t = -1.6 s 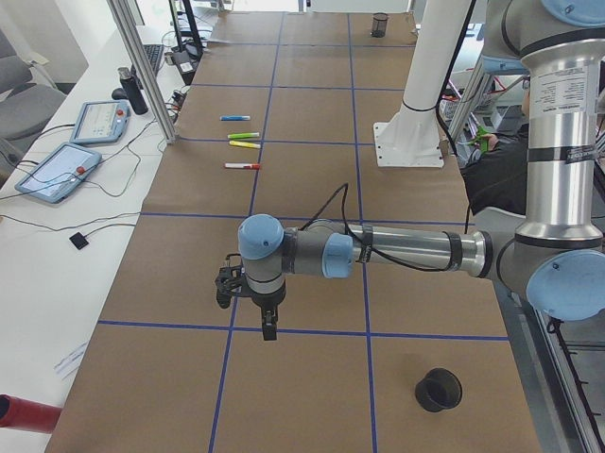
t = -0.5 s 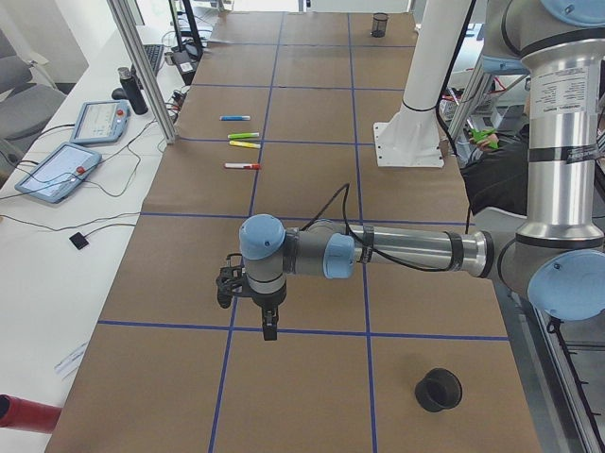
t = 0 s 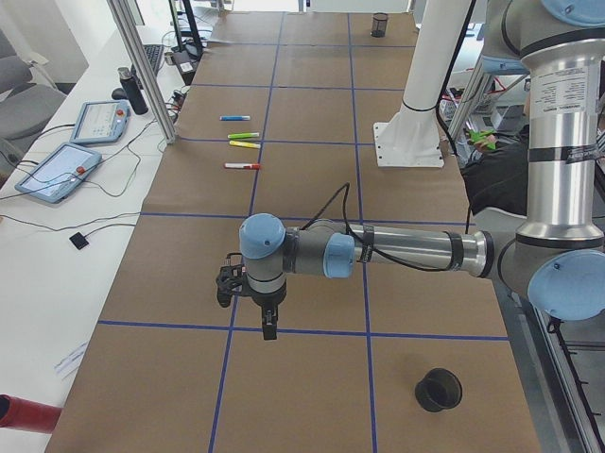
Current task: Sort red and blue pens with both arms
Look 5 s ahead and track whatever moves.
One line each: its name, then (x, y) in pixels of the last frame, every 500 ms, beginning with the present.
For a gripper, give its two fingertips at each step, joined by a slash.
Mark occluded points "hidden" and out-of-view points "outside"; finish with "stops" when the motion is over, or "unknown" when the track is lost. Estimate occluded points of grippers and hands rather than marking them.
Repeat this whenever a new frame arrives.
robot's left gripper: (271, 335)/(272, 302) (272, 333)/(273, 300) (246, 309)/(251, 277) (217, 255)/(229, 230) (212, 207)/(225, 186) (227, 173)/(235, 156) (233, 162)/(238, 146) (241, 168)/(246, 155) (246, 172)/(249, 161) (248, 170)/(250, 164) (248, 166)/(249, 164)
robot's right gripper: (309, 12)/(313, 4) (309, 11)/(312, 3) (295, 9)/(297, 1) (289, 16)/(290, 9) (277, 25)/(277, 18) (262, 39)/(262, 31) (255, 57)/(256, 49) (253, 64)/(253, 55) stops

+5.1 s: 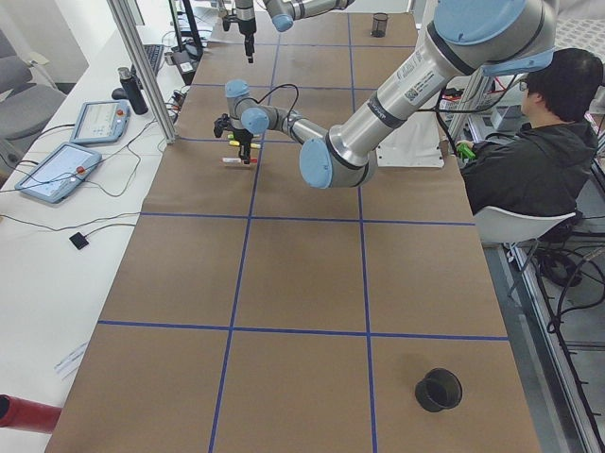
white marker with red cap: (240, 160) (229, 169) (217, 178) (208, 186) (207, 191) (205, 196) (209, 203) (218, 215) (224, 226) stops
robot's left gripper: (247, 164)/(247, 161) (237, 160)/(237, 158) (224, 171)/(224, 168) (217, 193)/(217, 190) (215, 201)/(215, 197) (215, 201)/(215, 198) (218, 204)/(218, 201) (229, 221)/(229, 217) (237, 230)/(237, 226) stops
robot's right gripper: (252, 65)/(253, 56) (250, 67)/(251, 57) (242, 85)/(245, 75) (238, 100)/(241, 89) (239, 113)/(241, 102) (241, 119)/(243, 109) (241, 121)/(243, 111) (241, 121)/(243, 112) stops

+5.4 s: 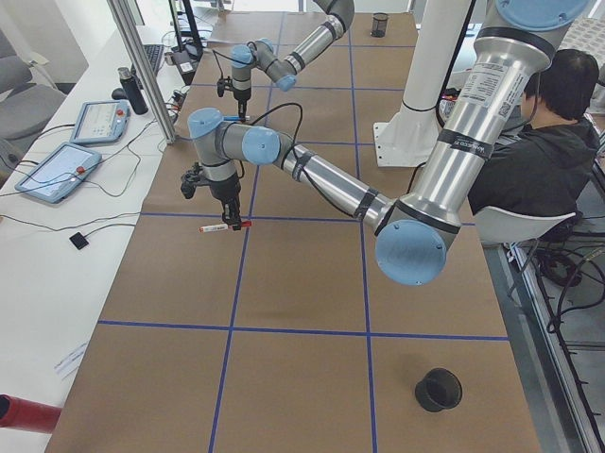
white marker with red cap: (226, 226) (226, 226) (238, 239) (257, 260) (296, 308) (321, 332) hidden hidden hidden hidden hidden
blue marker: (235, 118) (235, 117) (232, 109) (228, 96) (225, 77) (230, 55) (239, 39) (248, 24) (253, 21) stops
robot's left gripper: (237, 230)/(238, 226) (237, 229)/(238, 225) (244, 237)/(244, 232) (269, 262)/(269, 257) (309, 309)/(309, 303) (352, 342)/(350, 335) (395, 348)/(390, 341) (428, 338)/(422, 333) (454, 347)/(447, 344) (466, 353)/(459, 349) (469, 356)/(460, 351)
robot's right gripper: (242, 123)/(243, 117) (243, 122)/(243, 119) (238, 115)/(238, 113) (237, 99)/(237, 97) (236, 80)/(236, 77) (238, 52)/(237, 49) (245, 30)/(244, 27) (258, 25)/(256, 22) (264, 22)/(263, 20) stops

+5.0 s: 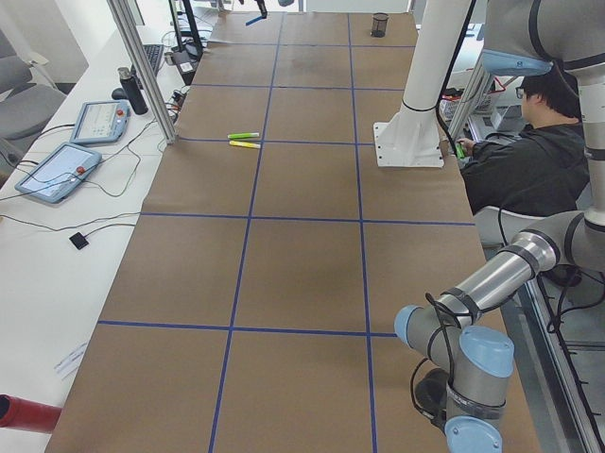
blue marker: (255, 20) (266, 15) (278, 10) (301, 7) (324, 4) (345, 3) (360, 3) (370, 4) (379, 5) (381, 16) (379, 23)
robot's left gripper: (469, 355)/(460, 351) (467, 365)/(434, 348) (429, 373)/(394, 348) (356, 359)/(324, 328) (292, 325)/(268, 290) (269, 315)/(247, 280) (263, 304)/(242, 270) (262, 300)/(241, 266) (261, 297)/(241, 263) (261, 294)/(240, 260) (259, 292)/(239, 258)
robot's right gripper: (266, 22)/(265, 19) (269, 19)/(269, 17) (289, 11)/(288, 8) (312, 1)/outside (339, 1)/outside (357, 3)/(357, 2) (374, 4)/(375, 4) (386, 5)/(387, 4) (389, 5)/(390, 5) (391, 6)/(392, 6) (386, 5)/(390, 3)

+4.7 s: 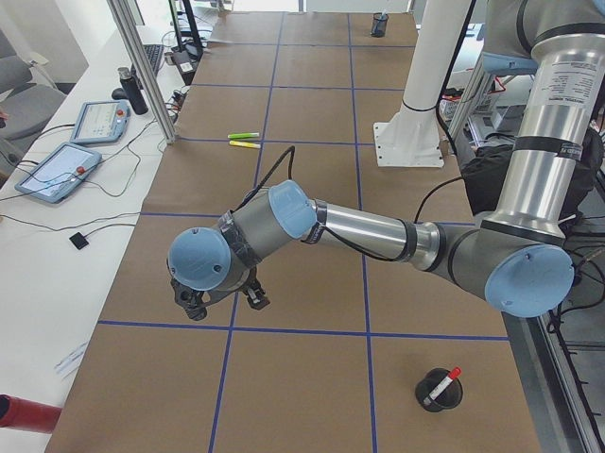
robot's left gripper: (260, 293)/(240, 260) (256, 290)/(237, 256) (250, 311)/(238, 274) (229, 340)/(228, 301) (223, 362)/(226, 323) (235, 333)/(238, 298) (256, 327)/(258, 294) stops
robot's right gripper: (390, 6)/(392, 5) (378, 3)/outside outside outside outside (290, 8)/(296, 2) (288, 16)/(294, 9) (288, 18)/(293, 11) (292, 16)/(295, 8) stops

